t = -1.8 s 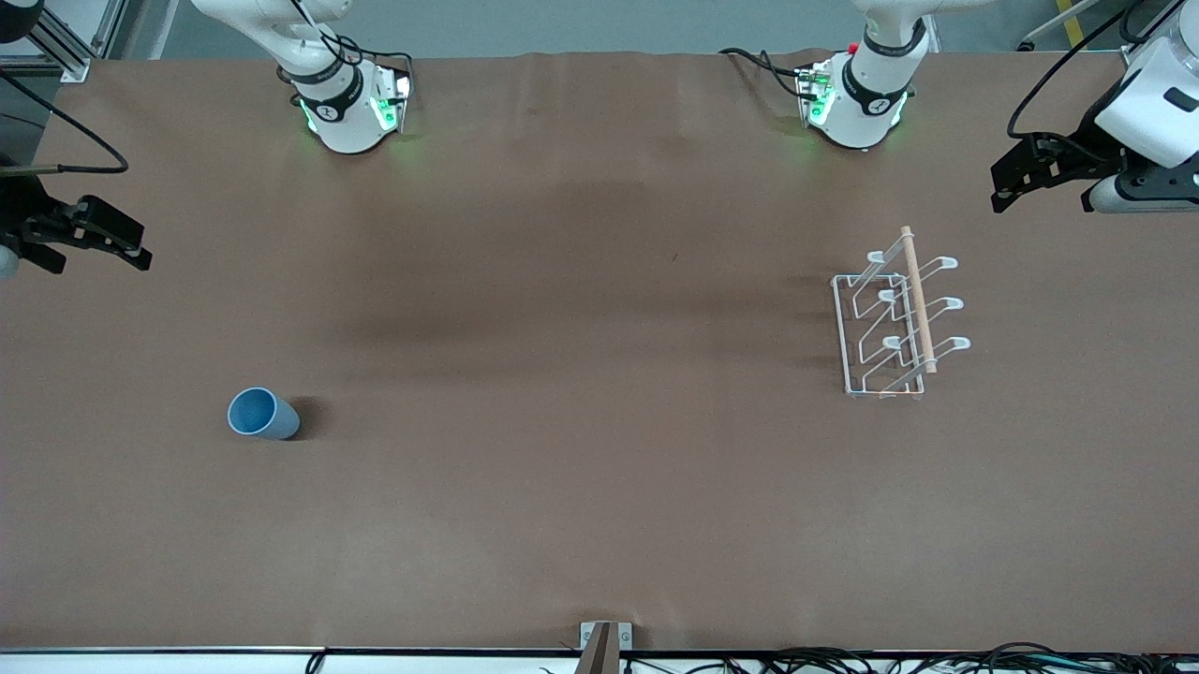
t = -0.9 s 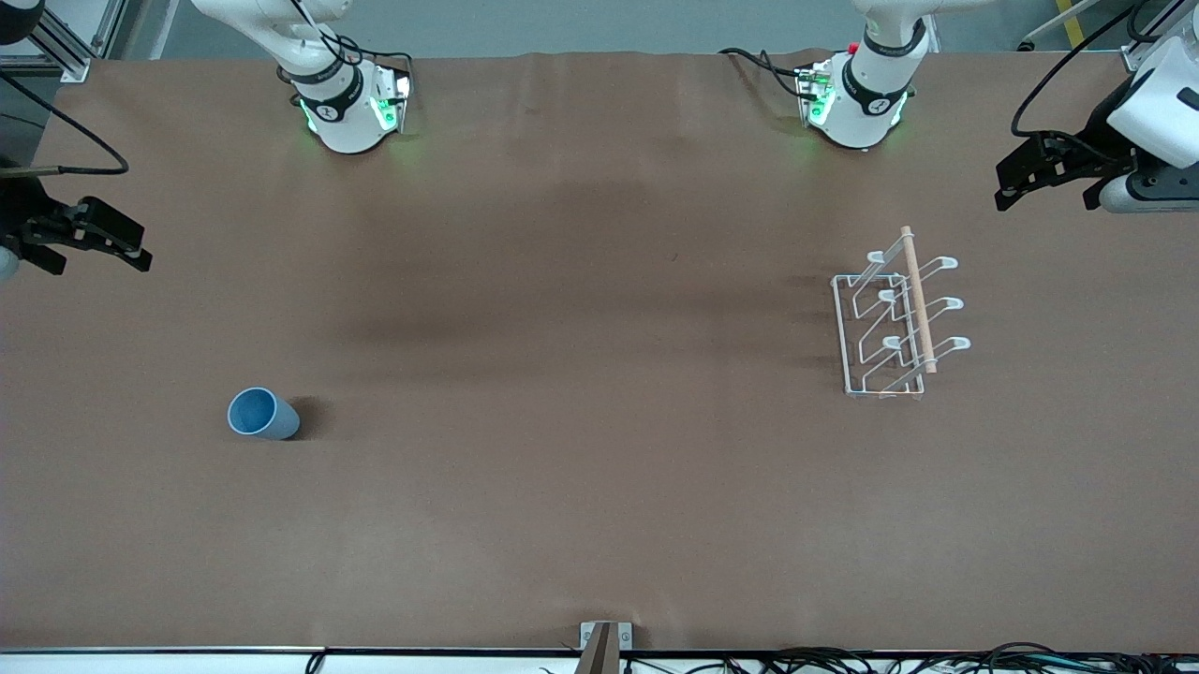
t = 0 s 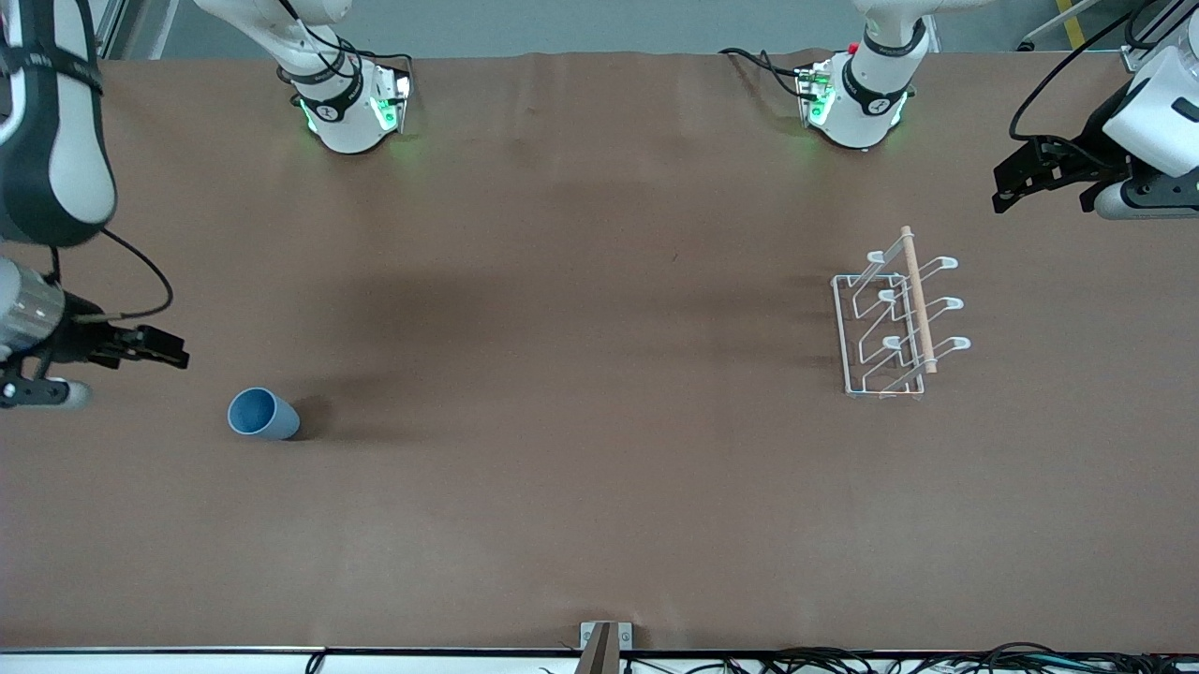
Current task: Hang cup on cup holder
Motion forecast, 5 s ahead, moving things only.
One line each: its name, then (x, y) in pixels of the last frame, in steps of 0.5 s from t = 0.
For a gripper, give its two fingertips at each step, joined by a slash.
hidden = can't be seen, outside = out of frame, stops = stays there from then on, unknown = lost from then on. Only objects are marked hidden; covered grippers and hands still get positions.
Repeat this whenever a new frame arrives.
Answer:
blue cup: (264, 414) (264, 414) (264, 414) (264, 414) (289, 399) (369, 371) (456, 322) (544, 271) (615, 229) (617, 223) (619, 217)
robot's left gripper: (999, 207)/(1079, 206) (998, 208)/(1079, 207) (998, 208)/(1078, 207) (997, 210)/(1077, 209) (996, 211)/(1075, 210) (986, 210)/(1066, 211) (871, 185)/(949, 202) (736, 131)/(807, 167) (642, 133)/(698, 186) (621, 171)/(664, 232) (608, 179)/(647, 240)
robot's right gripper: (121, 362)/(184, 362) (183, 406)/(236, 405) (204, 412)/(252, 413) (235, 411)/(261, 410) (264, 402)/(267, 402) (345, 373)/(347, 372) (494, 326)/(496, 325) (590, 278)/(592, 277) (598, 231)/(600, 230) (605, 217)/(607, 215) (607, 216)/(609, 214)

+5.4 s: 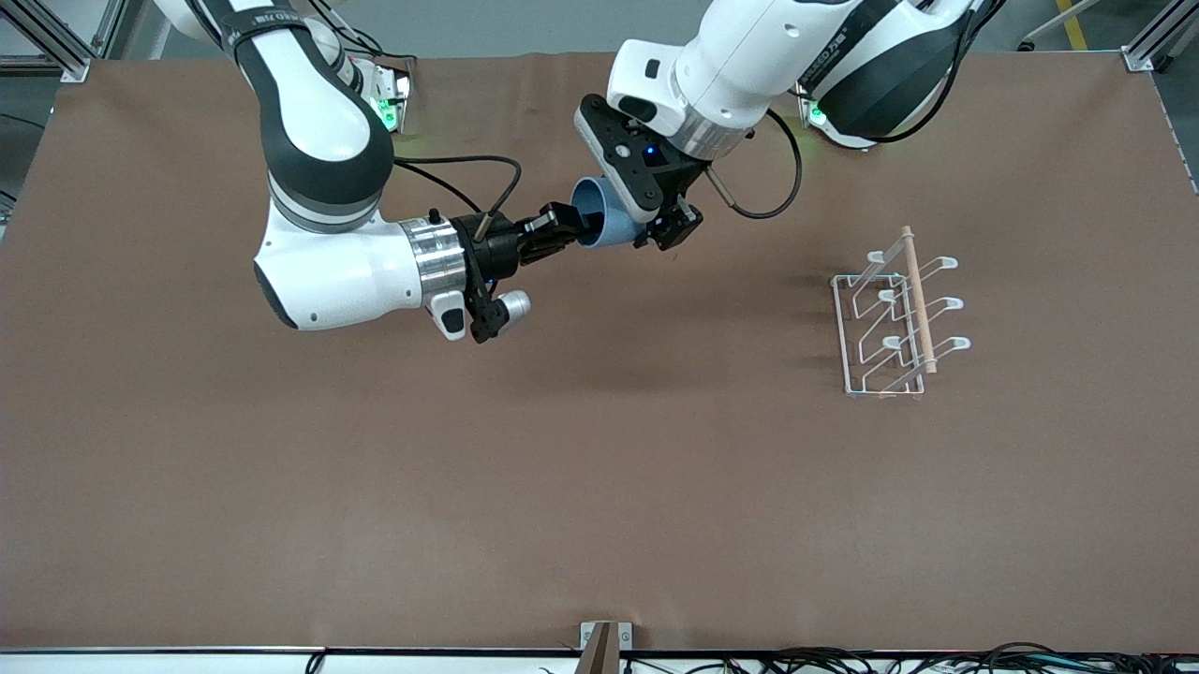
blue cup: (620, 212) (648, 224) (759, 266) (899, 306) (953, 319) (949, 324) (934, 325) (921, 330) (889, 349) (873, 356) (871, 354)
robot's left gripper: (604, 188)/(636, 242) (634, 200)/(666, 250) (754, 239)/(793, 280) (897, 280)/(937, 321) (956, 296)/(984, 338) (945, 308)/(959, 351) (931, 308)/(940, 350) (921, 313)/(930, 354) (902, 316)/(917, 360) (872, 321)/(912, 347) (865, 330)/(934, 343)
robot's right gripper: (607, 219)/(609, 217) (608, 221)/(617, 212) (560, 246)/(596, 215) (395, 279)/(445, 251) (232, 293)/(297, 278) (148, 297)/(228, 284) (120, 298)/(200, 289) (108, 280)/(190, 273) (123, 269)/(203, 261) (122, 268)/(202, 261) (88, 272)/(171, 269)

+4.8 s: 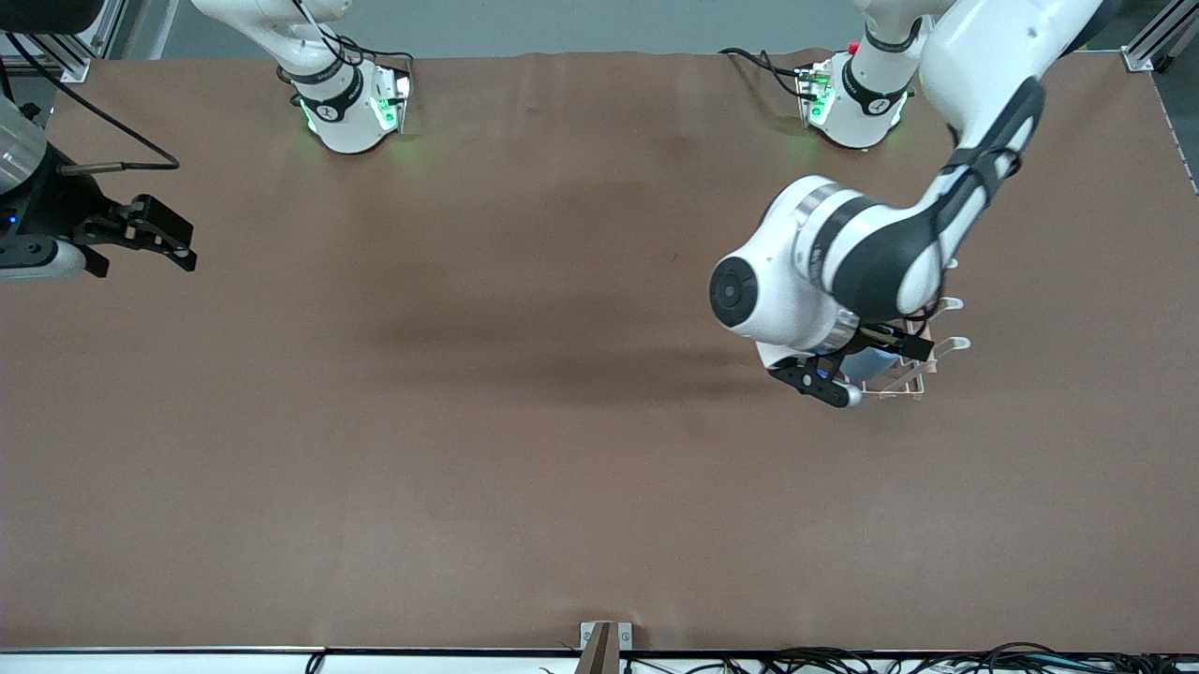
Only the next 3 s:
robot's left gripper: (866, 328)/(923, 348) (878, 326)/(956, 332) (962, 296)/(1053, 293) (956, 260)/(1050, 256) (1003, 218)/(1093, 212) (1000, 209)/(1084, 206) (988, 200)/(1070, 200)
robot's right gripper: (109, 270)/(190, 264) (74, 274)/(158, 272) (76, 274)/(160, 272) (73, 286)/(157, 284) (63, 288)/(147, 288) (48, 284)/(132, 285) (49, 283)/(133, 284)

